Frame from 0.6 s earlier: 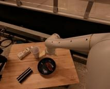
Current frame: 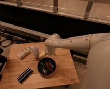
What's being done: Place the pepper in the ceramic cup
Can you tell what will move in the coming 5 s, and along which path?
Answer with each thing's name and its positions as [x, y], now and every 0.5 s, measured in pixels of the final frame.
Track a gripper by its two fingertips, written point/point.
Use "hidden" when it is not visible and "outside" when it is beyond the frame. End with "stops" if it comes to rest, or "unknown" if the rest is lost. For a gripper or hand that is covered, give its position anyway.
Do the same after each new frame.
robot's right gripper: [41, 57]/[56, 56] [41, 57]/[56, 56] [41, 57]/[56, 56] [41, 57]/[56, 56] [41, 57]/[55, 56] [40, 57]/[55, 55] [40, 57]/[54, 55] [40, 57]/[54, 55] stops

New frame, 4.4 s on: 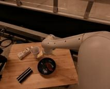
robot's right gripper: [39, 58]/[53, 55] [39, 58]/[53, 55] [39, 58]/[53, 56] [38, 59]/[52, 56] [38, 59]/[52, 56] [38, 59]/[52, 56] [37, 59]/[51, 56] [37, 59]/[50, 55] [36, 59]/[50, 55] [39, 61]/[52, 56] [39, 65]/[52, 58]

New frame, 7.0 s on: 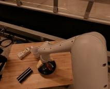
red pepper: [49, 66] [49, 67] [50, 67] [50, 67] [50, 67] [50, 67] [50, 68] [48, 66] [47, 64] [46, 64] [46, 63]
black bowl: [47, 67] [47, 67] [47, 66] [48, 66] [49, 66] stops
robot's right gripper: [39, 68]/[51, 61] [41, 67]/[51, 62] [44, 67]/[50, 64] [45, 67]/[51, 65] [44, 68]/[51, 65] [44, 68]/[51, 64] [47, 66]/[48, 66] [46, 65]/[47, 64] [44, 61]/[46, 60] [41, 63]/[47, 59] [42, 61]/[45, 59]

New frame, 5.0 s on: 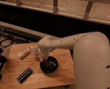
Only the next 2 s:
red pepper: [46, 63] [44, 61] [42, 59] [39, 58] [37, 57]
robot's right gripper: [42, 61]/[45, 59] [43, 60]/[43, 60] [41, 57]/[41, 57] [37, 55]/[38, 54] [35, 54]/[35, 54]

